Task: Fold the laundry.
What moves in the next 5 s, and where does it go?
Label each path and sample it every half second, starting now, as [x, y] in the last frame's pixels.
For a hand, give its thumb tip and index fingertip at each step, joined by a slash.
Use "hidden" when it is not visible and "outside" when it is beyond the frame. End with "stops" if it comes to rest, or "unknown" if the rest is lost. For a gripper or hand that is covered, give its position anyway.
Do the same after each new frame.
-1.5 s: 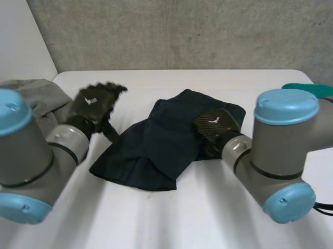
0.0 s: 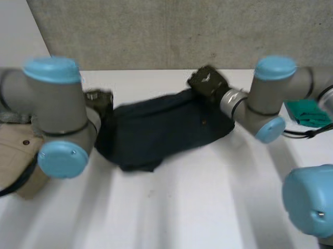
black shorts: [160, 130] [179, 148] [182, 137] [174, 105] [167, 74] [169, 99] [172, 121] [190, 155] [181, 62] [173, 85] [197, 156]
left robot hand: [110, 123]/[112, 110] [126, 123]/[131, 113] [129, 114]/[135, 104] [123, 99]/[129, 87] [117, 83]/[122, 70] [119, 118]/[126, 105] [123, 150]/[131, 136] [120, 190]/[132, 174] outside [110, 81]/[117, 69] [116, 200]/[135, 184]
right robot hand: [199, 99]/[192, 90] [226, 124]/[218, 116] [233, 122]/[225, 113] [226, 102]/[219, 91] [218, 82]/[213, 70] [222, 116]/[216, 104] [226, 142]/[219, 132] [262, 183]/[247, 171] outside [235, 85]/[228, 72] [270, 184]/[254, 172]

